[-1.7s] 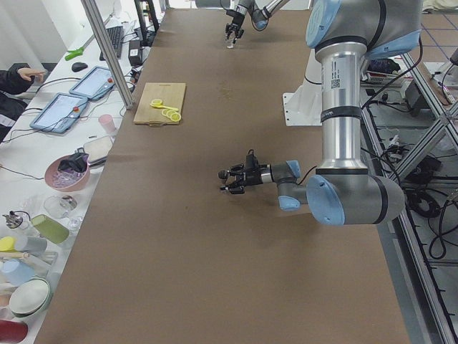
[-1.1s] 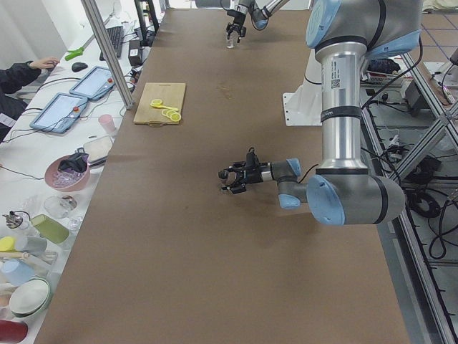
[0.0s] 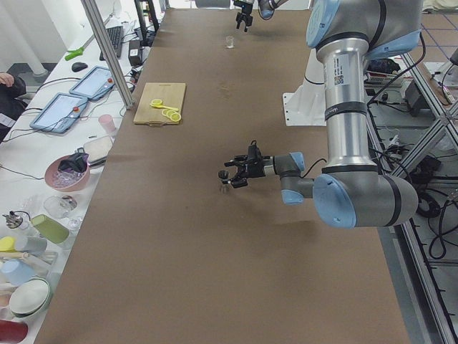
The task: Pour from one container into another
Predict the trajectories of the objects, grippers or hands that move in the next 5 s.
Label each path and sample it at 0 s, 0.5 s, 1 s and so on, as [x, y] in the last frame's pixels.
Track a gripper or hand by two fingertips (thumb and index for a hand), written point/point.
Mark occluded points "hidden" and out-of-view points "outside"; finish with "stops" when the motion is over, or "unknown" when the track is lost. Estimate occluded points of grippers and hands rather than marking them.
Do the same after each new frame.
human hand: [8, 85]/[12, 84] outside outside outside outside outside outside outside outside outside [32, 105]/[37, 102]
robot's left gripper: [222, 182]/[224, 166] [223, 178]/[225, 162] [222, 167]/[226, 151] [216, 155]/[222, 140] [205, 145]/[213, 131] [191, 136]/[201, 124] [182, 133]/[195, 122] [178, 145]/[193, 134] [169, 174]/[186, 160] [175, 205]/[190, 186] [199, 230]/[210, 206]
robot's right gripper: [245, 35]/[238, 32] [249, 31]/[244, 28] [247, 32]/[243, 29] [240, 31]/[238, 27] [238, 25]/[238, 21] [240, 20]/[240, 14] [237, 16]/[238, 9] stops

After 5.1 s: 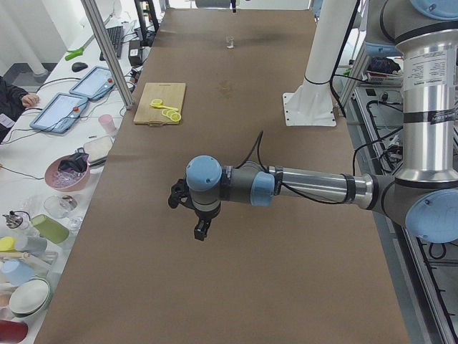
robot's left gripper: [205, 236]/[215, 212] [222, 253]/[227, 226] [227, 254]/[229, 227] stops

